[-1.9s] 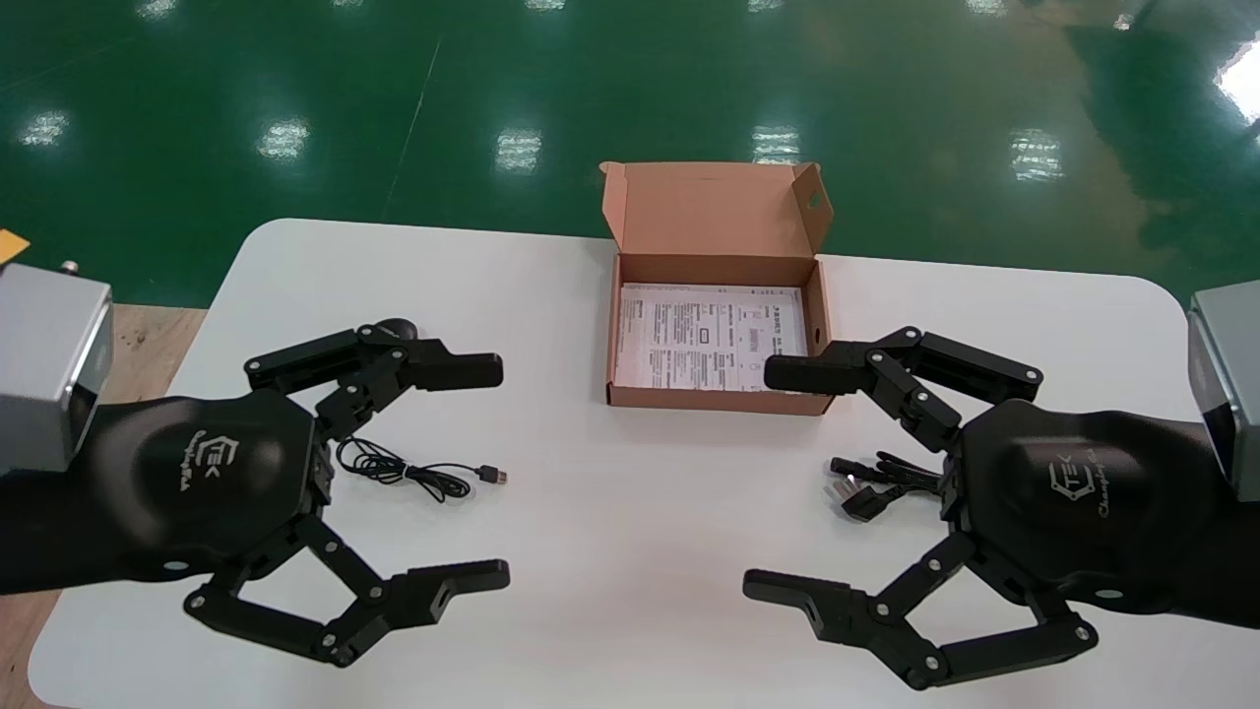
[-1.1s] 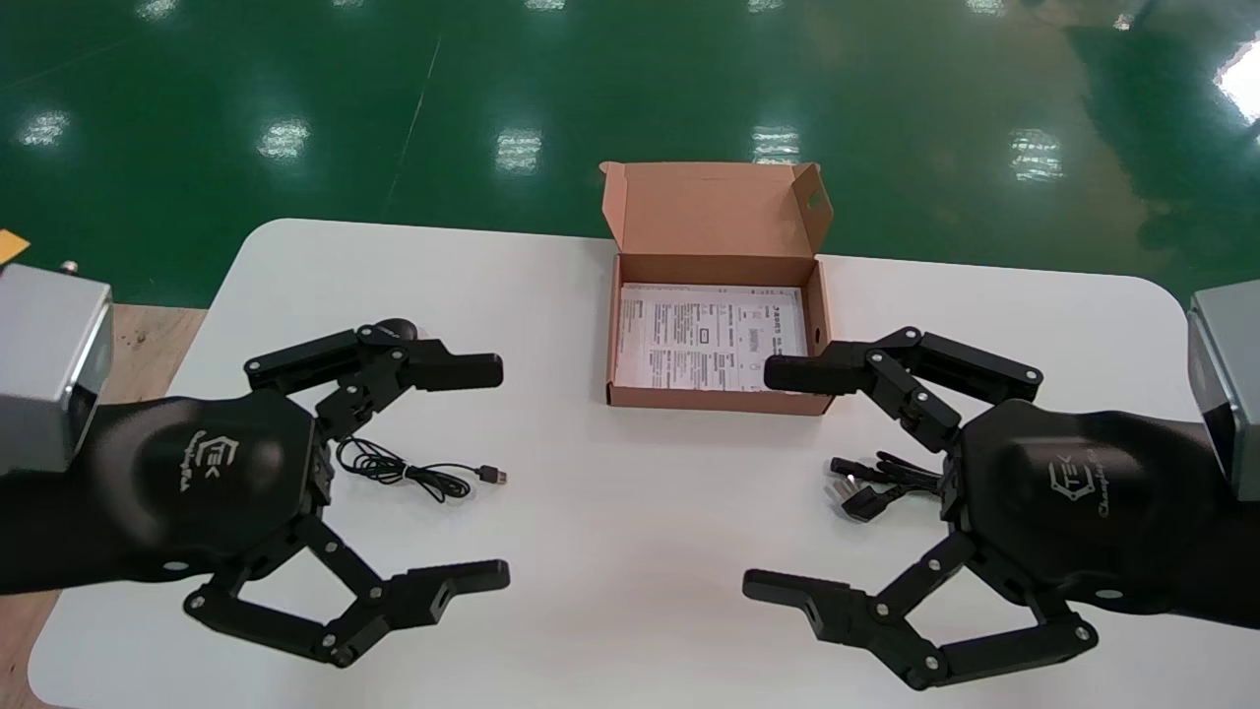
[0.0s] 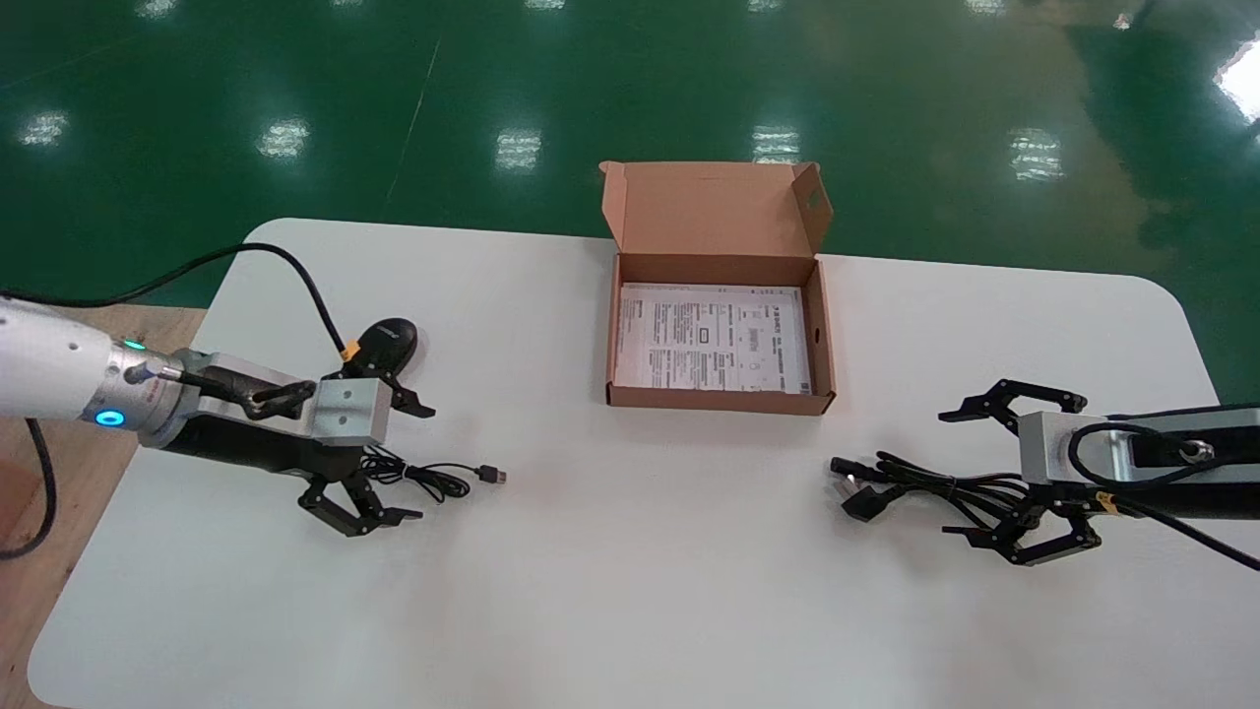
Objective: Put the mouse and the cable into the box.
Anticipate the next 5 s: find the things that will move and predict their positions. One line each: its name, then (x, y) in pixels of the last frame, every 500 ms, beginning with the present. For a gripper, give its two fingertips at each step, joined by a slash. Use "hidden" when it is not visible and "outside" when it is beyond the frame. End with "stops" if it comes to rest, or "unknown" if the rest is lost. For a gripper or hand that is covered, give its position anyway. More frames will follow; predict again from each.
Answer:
black wired mouse: (380, 356) (380, 356) (380, 356) (380, 356) (380, 356) (380, 356) (420, 118) (475, 72) (496, 87) (429, 129) (514, 163)
black power cable: (933, 494) (933, 494) (933, 494) (933, 493) (933, 489) (940, 429) (807, 321) (743, 270) (720, 262) (702, 314) (705, 325)
robot's left gripper: (414, 509)/(429, 429) (401, 506)/(415, 431) (403, 503)/(416, 432) (410, 494)/(420, 443) (417, 479)/(421, 460) (413, 407)/(414, 399) (410, 37)/(409, 25) outside outside outside (526, 51)/(527, 39)
robot's right gripper: (953, 508)/(951, 421) (958, 512)/(956, 431) (956, 510)/(954, 434) (949, 498)/(947, 445) (943, 481)/(943, 461) (947, 396)/(948, 388) (829, 254)/(829, 246) (751, 256)/(751, 249) (728, 254)/(728, 246) (708, 311)/(708, 304) (714, 317)/(714, 305)

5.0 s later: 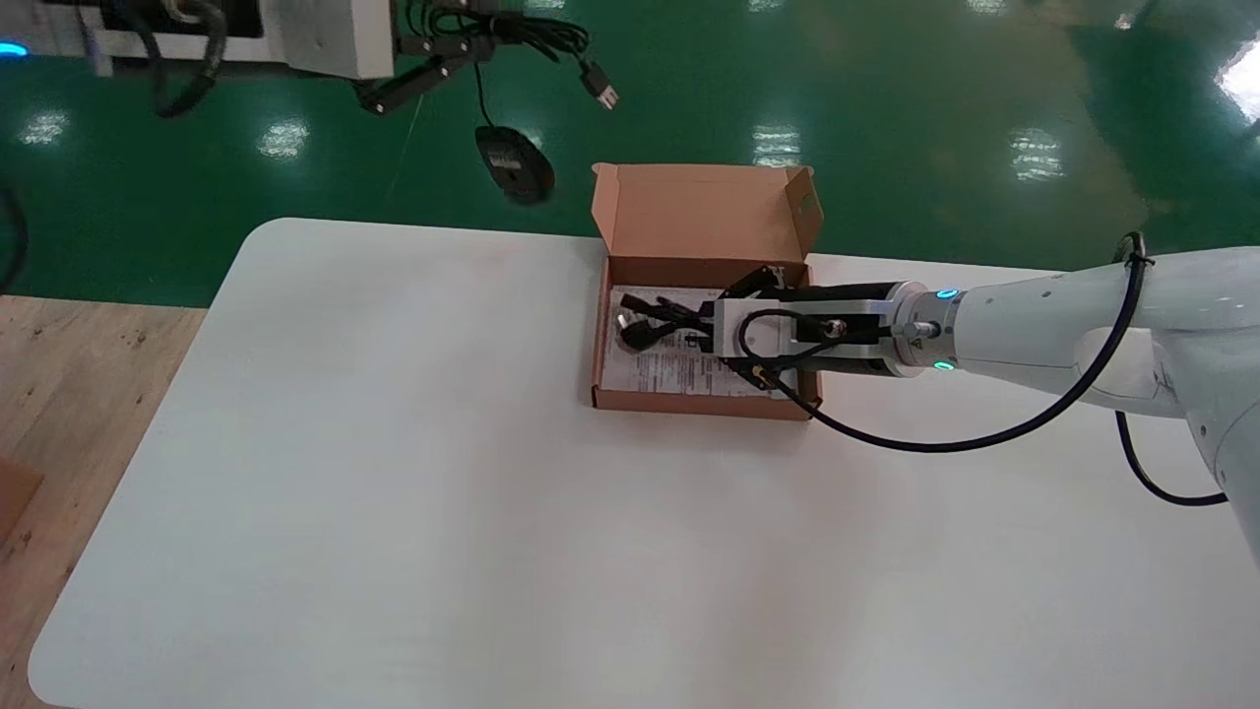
black wired mouse: (514, 163) (667, 272) (695, 349) (699, 349) stops
robot's left gripper: (526, 51)/(527, 39) (687, 187)/(691, 178) (703, 285)/(705, 277) (691, 316)/(692, 309) (686, 317)/(687, 309) (686, 322)/(688, 303) (685, 343)/(687, 295) (688, 378)/(673, 300) (660, 393)/(632, 300) (592, 434)/(565, 320) (492, 563)/(488, 400)
robot's right gripper: (714, 317)/(714, 305) (854, 238)/(860, 201) (1043, 249)/(1064, 174) (1135, 276)/(1161, 184) (1225, 310)/(1252, 213) (1227, 317)/(1253, 220) (1199, 305)/(1229, 208) (1075, 283)/(1115, 188) (953, 298)/(994, 200) (848, 370)/(882, 260) (777, 537)/(790, 380)

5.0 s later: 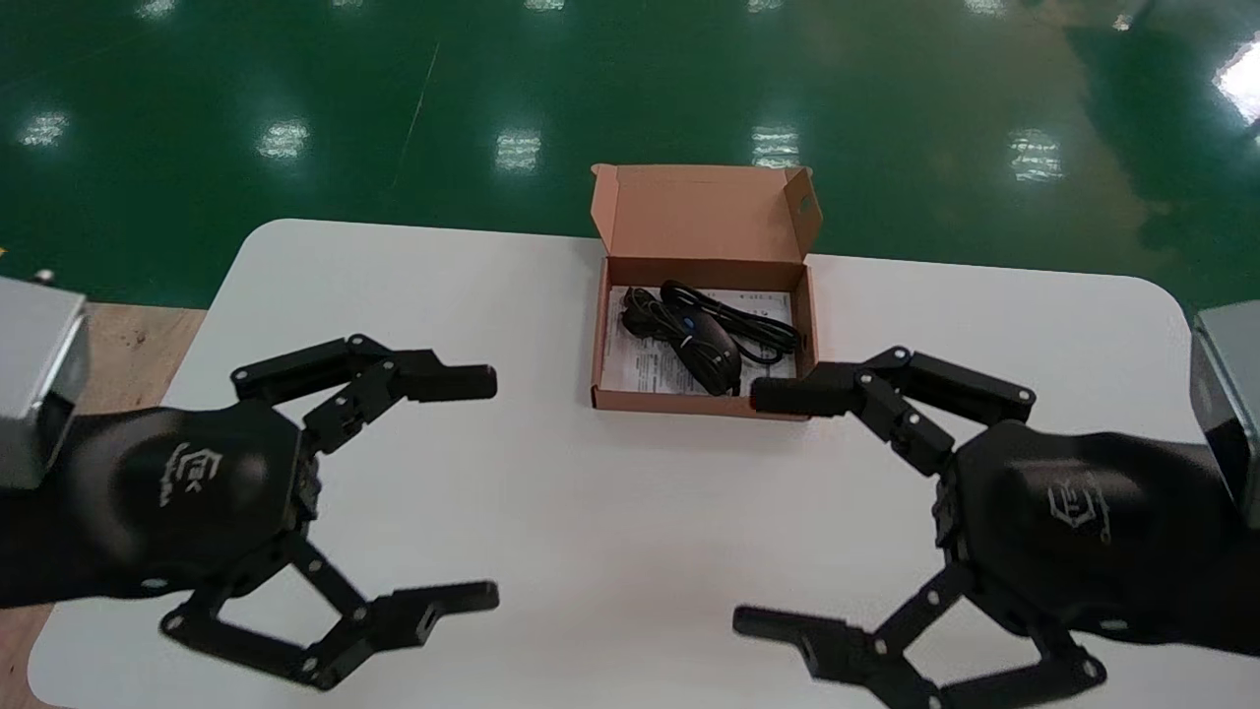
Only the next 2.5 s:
robot's left gripper: (492, 563)/(488, 400) (475, 592)/(476, 419) (483, 578)/(482, 410) stops
robot's right gripper: (777, 537)/(790, 380) (771, 570)/(781, 401) (775, 554)/(787, 391) stops

